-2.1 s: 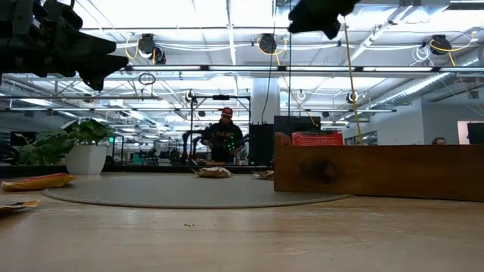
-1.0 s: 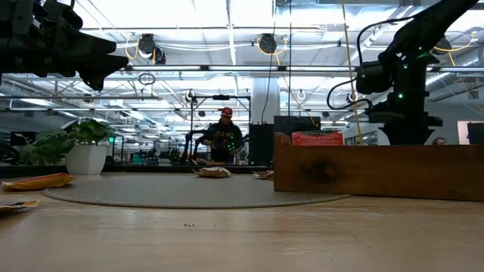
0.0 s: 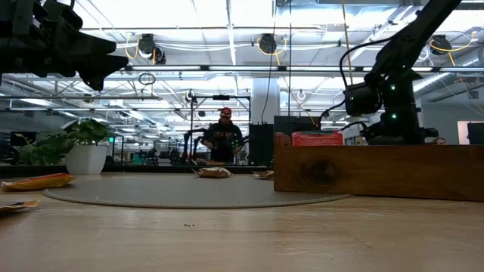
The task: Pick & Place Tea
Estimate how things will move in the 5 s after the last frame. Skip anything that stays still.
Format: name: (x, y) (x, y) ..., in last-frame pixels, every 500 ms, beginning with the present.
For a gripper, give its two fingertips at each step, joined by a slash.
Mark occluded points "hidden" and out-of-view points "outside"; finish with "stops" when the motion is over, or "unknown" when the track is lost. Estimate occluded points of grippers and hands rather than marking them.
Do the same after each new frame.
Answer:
red black-tea packet: hidden hidden hidden hidden hidden (324, 87) (316, 100) (318, 131) (319, 136) (319, 135) (319, 130)
robot's right gripper: (404, 182)/(412, 179) (384, 176)/(394, 173) (394, 190)/(402, 186) (394, 185)/(394, 185) (332, 113)/(332, 113) (330, 74)/(330, 74) (315, 101)/(315, 101) (312, 93)/(307, 108) (310, 83)/(309, 96) (303, 105)/(306, 117) (298, 124)/(303, 132)

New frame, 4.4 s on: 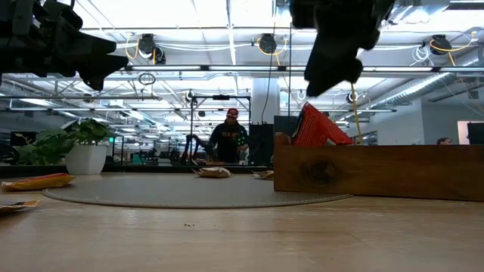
red black-tea packet: (319, 136) (319, 131) (319, 126) (318, 121) (321, 110) (324, 116) (313, 130) stops
robot's right gripper: (302, 93)/(304, 107) (297, 116)/(303, 125) (296, 138)/(300, 143) (291, 105)/(291, 105) (306, 90)/(306, 90) (318, 96)/(318, 96) (301, 113)/(301, 113) (300, 118)/(301, 119) (296, 102)/(302, 105) (301, 80)/(302, 86) (313, 114)/(312, 123)

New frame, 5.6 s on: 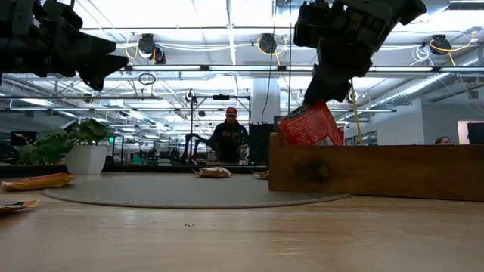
red black-tea packet: (318, 159) hidden hidden hidden hidden hidden hidden (312, 151) (313, 152) hidden hidden
red black-tea packet: (312, 134) (314, 151) (315, 154) (315, 154) (312, 148) (316, 150) (313, 147) (309, 130) (310, 138) (315, 150) (313, 150)
robot's right gripper: (302, 110)/(301, 113) (299, 98)/(299, 99) (330, 138)/(317, 136) (321, 148)/(314, 144) (318, 143)/(318, 143) (321, 137)/(321, 137) (321, 151)/(321, 151) (309, 125)/(309, 125) (312, 129)/(312, 129) (319, 141)/(319, 141) (314, 139)/(314, 138)

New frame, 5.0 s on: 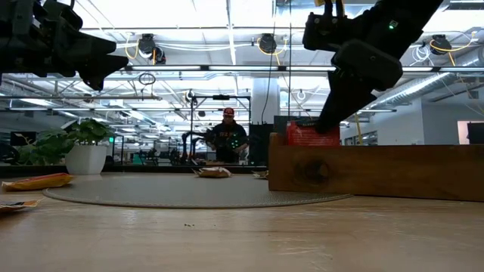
red black-tea packet: (313, 150) (310, 156) (307, 159) (307, 159) (308, 161) (308, 161) (308, 161) (302, 150) (311, 150) (319, 155) (315, 154)
robot's right gripper: (314, 139)/(314, 138) (310, 82)/(311, 85) (305, 82)/(298, 85) (315, 139)/(309, 135) (327, 148)/(319, 143) (329, 151)/(325, 148) (323, 148)/(323, 148) (312, 126)/(312, 126) (325, 130)/(325, 130) (335, 139)/(335, 139) (330, 138)/(333, 135)

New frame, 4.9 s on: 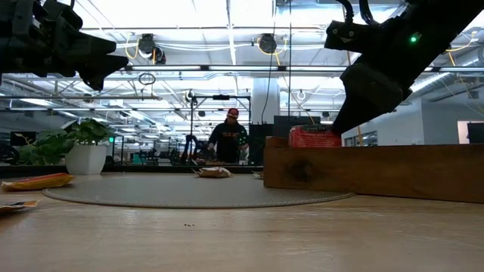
red tea packet with strawberry picture: hidden hidden hidden hidden hidden hidden hidden hidden hidden (325, 97) (318, 71)
robot's left gripper: (130, 61)/(119, 48) (130, 61)/(119, 47) (130, 61)/(119, 48) (130, 61)/(119, 48) (130, 61)/(119, 48) (130, 60)/(119, 47) (130, 61)/(119, 48) (130, 61)/(119, 48) (130, 61)/(119, 47) (130, 61)/(119, 48) (129, 38)/(118, 22)
robot's right gripper: (331, 139)/(333, 136) (327, 102)/(330, 100) (355, 118)/(359, 117) (373, 169)/(384, 172) (379, 176)/(391, 179) (370, 178)/(383, 184) (366, 177)/(378, 183) (367, 188)/(368, 189) (353, 158)/(353, 158) (327, 86)/(327, 86) (327, 79)/(327, 79)

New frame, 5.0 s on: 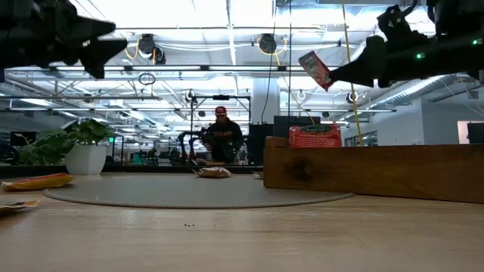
red tea packet with strawberry picture: (318, 71) (287, 63) (275, 70) (268, 74) (267, 73) (256, 73) (250, 80) (274, 99) (306, 113) (307, 118) (313, 132)
robot's left gripper: (129, 38)/(118, 22) (140, 70)/(142, 55) (225, 60)/(230, 47) (260, 62)/(268, 52) (257, 70)/(264, 60) (259, 65)/(259, 64) (247, 58)/(247, 58) (292, 75)/(292, 75) (307, 98)/(307, 98) (308, 107)/(308, 107) (313, 133)/(312, 134)
robot's right gripper: (327, 79)/(327, 79) (299, 70)/(299, 70) (283, 78)/(283, 78) (282, 81)/(282, 81) (283, 75)/(283, 75) (282, 74)/(282, 74) (322, 64)/(322, 64) (347, 70)/(347, 70) (347, 74)/(347, 74) stops

